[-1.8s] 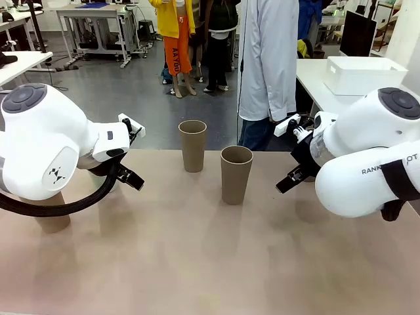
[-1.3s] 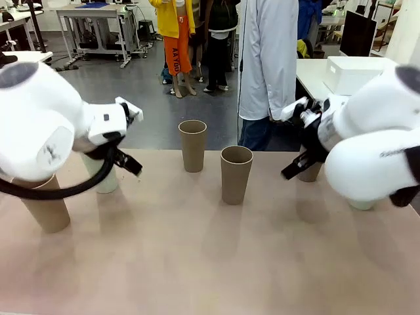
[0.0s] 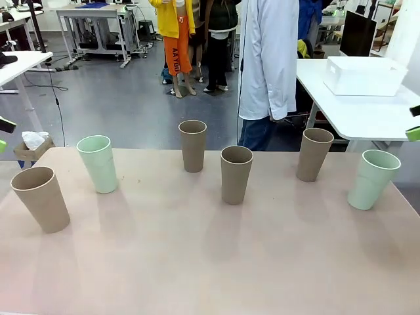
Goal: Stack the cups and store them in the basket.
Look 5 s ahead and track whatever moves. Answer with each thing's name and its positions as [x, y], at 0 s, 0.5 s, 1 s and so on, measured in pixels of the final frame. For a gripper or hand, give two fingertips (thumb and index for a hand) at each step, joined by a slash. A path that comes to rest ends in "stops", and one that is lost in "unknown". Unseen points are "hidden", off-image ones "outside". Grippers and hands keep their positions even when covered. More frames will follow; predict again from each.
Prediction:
hand on the left: [282, 119]/[278, 123] [282, 119]/[278, 123] [281, 119]/[277, 122] [271, 119]/[267, 122] [237, 130]/[233, 134] [205, 141]/[201, 144] [183, 144]/[178, 147] [171, 147]/[166, 150] stops
hand on the right: outside outside outside outside outside [263, 125]/[262, 129] [253, 137]/[254, 140] [249, 142]/[251, 145] [249, 142]/[251, 146] [245, 143]/[248, 146] [243, 146]/[246, 149]
robot's right gripper: [412, 116]/[409, 137] outside outside stops

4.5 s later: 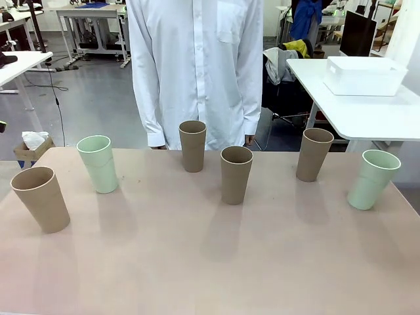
hand on the left: [165, 148]/[160, 152] [169, 148]/[163, 152] [175, 148]/[170, 152] stops
robot's left gripper: outside/[5, 127] outside/[4, 127] outside/[9, 122] outside/[2, 132] outside/[2, 157] outside/[3, 161] outside/[14, 174] [7, 198]/[25, 177] [15, 204]/[33, 183] [18, 206]/[36, 185] [25, 207]/[44, 186]
robot's right gripper: outside outside outside outside outside outside [408, 163]/outside [388, 174]/[401, 190] [383, 174]/[395, 191] [382, 175]/[394, 191] [373, 177]/[386, 193]

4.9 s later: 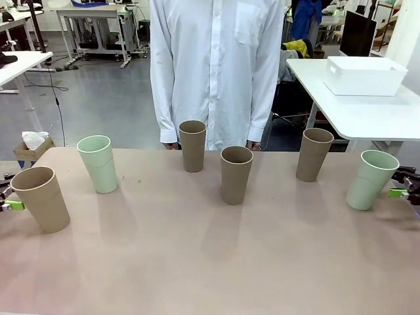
brown cup: [43, 199] [46, 199] [48, 198] [50, 199] [52, 199] [53, 200] stops
robot's left gripper: [24, 206]/[43, 186] [29, 208]/[48, 187] [33, 209]/[53, 189] [36, 213]/[58, 192] [44, 214]/[67, 192] [48, 216]/[72, 194] [51, 216]/[75, 194] [56, 216]/[75, 196] [63, 213]/[71, 204] [54, 218]/[75, 198] [54, 218]/[75, 198]
robot's right gripper: [375, 177]/[387, 193] [370, 177]/[382, 193] [364, 177]/[375, 192] [361, 177]/[372, 192] [349, 179]/[361, 194] [347, 179]/[358, 194] [347, 179]/[358, 194] [347, 180]/[356, 193] [346, 183]/[350, 189] [346, 180]/[356, 193] [346, 180]/[356, 193]

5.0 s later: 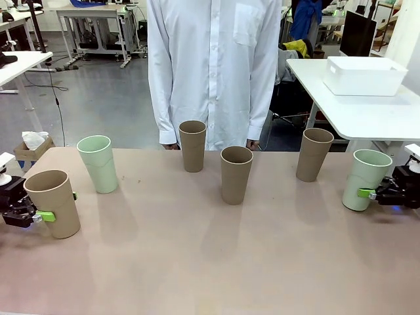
brown cup: [54, 203] [55, 167] [65, 151] [71, 148] [72, 153] stops
green cup: [99, 163] [99, 163] [99, 163] [99, 163] [99, 163] [99, 163] [99, 163] [99, 163] [99, 163] [95, 129] [85, 90]
brown cup: [314, 154] [314, 154] [314, 154] [314, 154] [314, 154] [314, 154] [314, 154] [314, 154] [314, 154] [318, 126] [328, 96]
green cup: [366, 179] [373, 159] [374, 147] [362, 145] [342, 155] [338, 157] stops
hand on the left: [177, 148]/[172, 152] [177, 148]/[172, 152] [178, 148]/[173, 151] [179, 148]/[173, 151] [179, 148]/[173, 151] [179, 148]/[173, 151] [178, 148]/[173, 151] [162, 147]/[154, 147] [130, 130]/[98, 126] [116, 102]/[77, 94] [105, 74]/[62, 63]
hand on the right: [247, 145]/[251, 150] [247, 145]/[251, 150] [248, 145]/[252, 150] [248, 146]/[252, 150] [249, 146]/[253, 150] [248, 146]/[252, 150] [248, 146]/[251, 151] [265, 148]/[271, 151] [290, 132]/[317, 131] [302, 106]/[332, 104] [314, 82]/[342, 76]
robot's left gripper: [54, 218]/[75, 198] [58, 180]/[75, 162] [72, 157]/[88, 141] [77, 159]/[91, 145] [78, 162]/[93, 148] stops
robot's right gripper: [346, 180]/[356, 193] [353, 160]/[360, 174] [355, 147]/[358, 160] [336, 148]/[336, 161] [320, 158]/[320, 171] stops

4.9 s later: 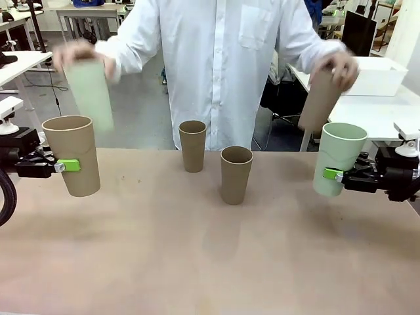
green cup: [91, 95] [65, 69] [65, 108] [67, 130] stops
brown cup: [193, 146] [193, 146] [193, 146] [193, 146] [193, 146] [162, 110] [123, 65] [78, 33] [62, 60] [62, 95] [63, 111]
brown cup: [236, 175] [236, 175] [236, 175] [236, 175] [236, 175] [273, 131] [321, 76] [365, 37] [361, 79] [352, 112] [349, 122]
brown cup: [322, 98] [351, 90] [348, 114] [344, 136] [343, 140] stops
hand on the left: [109, 79]/[68, 68] [89, 55]/[37, 42] [89, 90]/[33, 78] [90, 99]/[26, 91] [178, 91]/[145, 109] [174, 65]/[143, 80] [143, 35]/[101, 39] [105, 20]/[52, 9] [89, 47]/[34, 22] [90, 78]/[33, 56] [136, 106]/[109, 101]
hand on the right: [310, 84]/[336, 82] [330, 76]/[366, 53] [328, 98]/[361, 83] [327, 108]/[354, 111] [236, 138]/[251, 145] [252, 102]/[271, 105] [301, 48]/[328, 47] [345, 13]/[381, 1] [339, 56]/[379, 41] [329, 88]/[369, 82] [300, 114]/[320, 116]

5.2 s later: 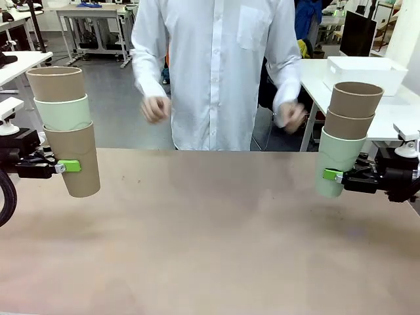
hand on the left: [167, 115]/[159, 118] [169, 137]/[163, 140] [169, 146]/[163, 149] [167, 147]/[162, 150] [165, 148]/[160, 152] [190, 146]/[185, 150] [214, 144]/[209, 148] [238, 136]/[233, 140] [262, 124]/[257, 127] [280, 115]/[275, 118] [290, 113]/[285, 116]
hand on the right: [282, 125]/[289, 129] [260, 140]/[265, 144] [250, 145]/[254, 149] [249, 144]/[253, 148] [248, 144]/[252, 147] [252, 131]/[255, 134] [257, 118]/[257, 121] outside outside [300, 68]/[301, 74] [324, 77]/[331, 68]

